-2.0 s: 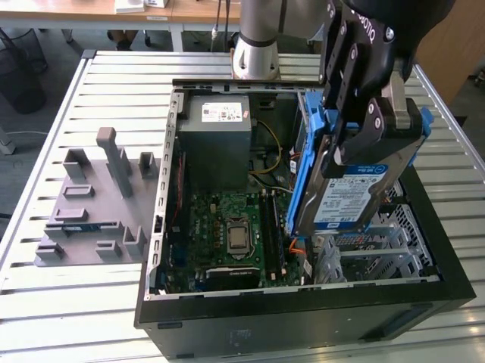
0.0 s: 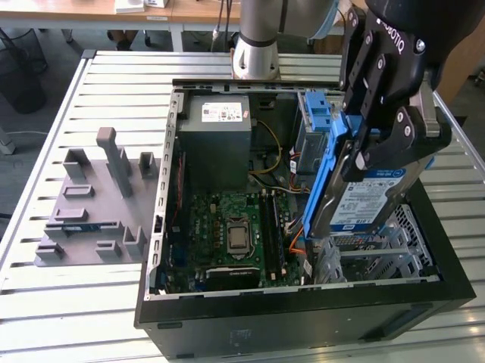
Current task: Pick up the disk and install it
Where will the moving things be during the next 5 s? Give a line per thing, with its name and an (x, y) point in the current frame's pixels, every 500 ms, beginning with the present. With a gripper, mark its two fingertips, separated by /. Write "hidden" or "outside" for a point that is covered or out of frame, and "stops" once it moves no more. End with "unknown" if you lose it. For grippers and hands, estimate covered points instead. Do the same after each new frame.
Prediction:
hard disk in blue caddy: (369, 178) (374, 180) (380, 182) (385, 184) (388, 184) (390, 185) (393, 185) (395, 186) (397, 188) (399, 189) (402, 191)
black two-finger gripper: (352, 177)/(349, 160) (359, 179)/(355, 162) (365, 181)/(361, 164) (371, 184)/(368, 166) (374, 184)/(370, 167) (377, 185)/(373, 167) (380, 185)/(376, 168) (383, 186)/(379, 169) (385, 188)/(381, 170) (388, 189)/(384, 172) (391, 191)/(386, 173)

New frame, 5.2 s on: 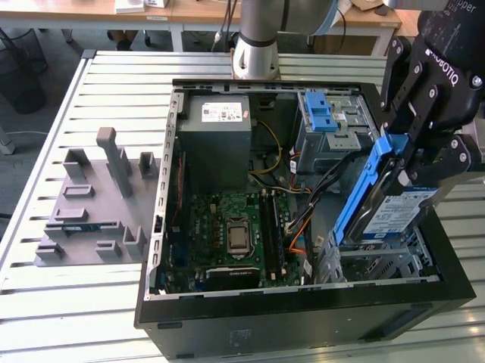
hard disk in blue caddy: (402, 191) (403, 193) (403, 195) (402, 197) (401, 199) (399, 201) (398, 203) (398, 204) (397, 205) stops
black two-finger gripper: (392, 191)/(387, 174) (393, 193)/(389, 176) (392, 195)/(387, 177) (391, 197)/(386, 180) (389, 200)/(385, 182) (388, 202)/(383, 185) (387, 204)/(382, 187) (386, 205)/(381, 188) (385, 206)/(381, 190) stops

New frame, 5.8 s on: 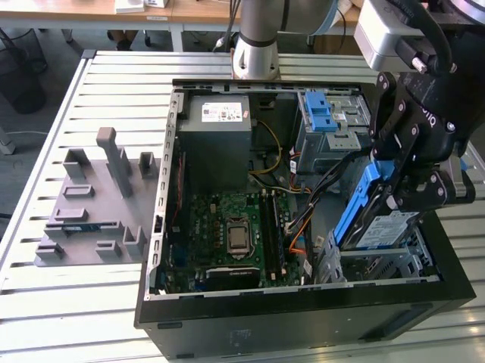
hard disk in blue caddy: (395, 209) (394, 210) (394, 211) (392, 213) (391, 215) (390, 217) (389, 218) (388, 220) (387, 221) stops
black two-finger gripper: (382, 211)/(378, 195) (381, 211)/(378, 196) (381, 213)/(377, 197) (380, 215)/(375, 199) (378, 217)/(374, 202) (377, 219)/(373, 204) (376, 220)/(372, 206) (375, 222)/(371, 207) (374, 224)/(370, 209) stops

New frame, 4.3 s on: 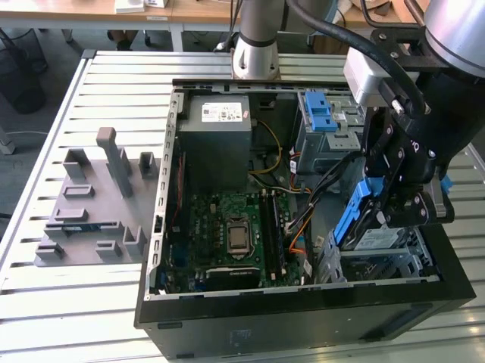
hard disk in blue caddy: (386, 222) (386, 223) (385, 224) (376, 234) (358, 256) stops
black two-finger gripper: (373, 225)/(369, 210) (372, 225)/(368, 211) (372, 226)/(368, 212) (371, 228)/(366, 208) (371, 231)/(362, 200) (368, 231)/(361, 207) (363, 230)/(359, 215) (360, 230)/(358, 221) (359, 231)/(358, 225) stops

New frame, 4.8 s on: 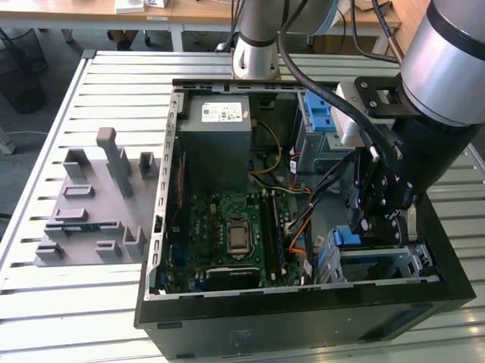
black two-finger gripper: (358, 232)/(357, 228) (360, 232)/(359, 228) (362, 232)/(361, 228) (365, 232)/(363, 228) (368, 232)/(366, 227) (371, 231)/(369, 227) (374, 231)/(372, 226) (377, 230)/(376, 225) (380, 228)/(379, 224) (384, 227)/(382, 223) (386, 224)/(385, 220)

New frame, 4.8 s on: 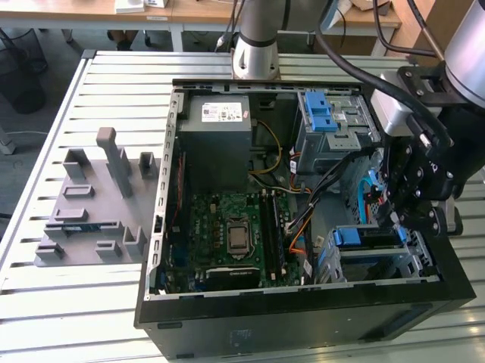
black two-finger gripper: (386, 225)/(384, 221) (387, 223)/(386, 218) (388, 220)/(386, 215) (388, 217)/(386, 213) (388, 215)/(386, 210) (388, 214)/(384, 203) (389, 216)/(382, 196) (390, 217)/(380, 192) (390, 219)/(379, 193) (388, 217)/(382, 201) (387, 216)/(383, 205)

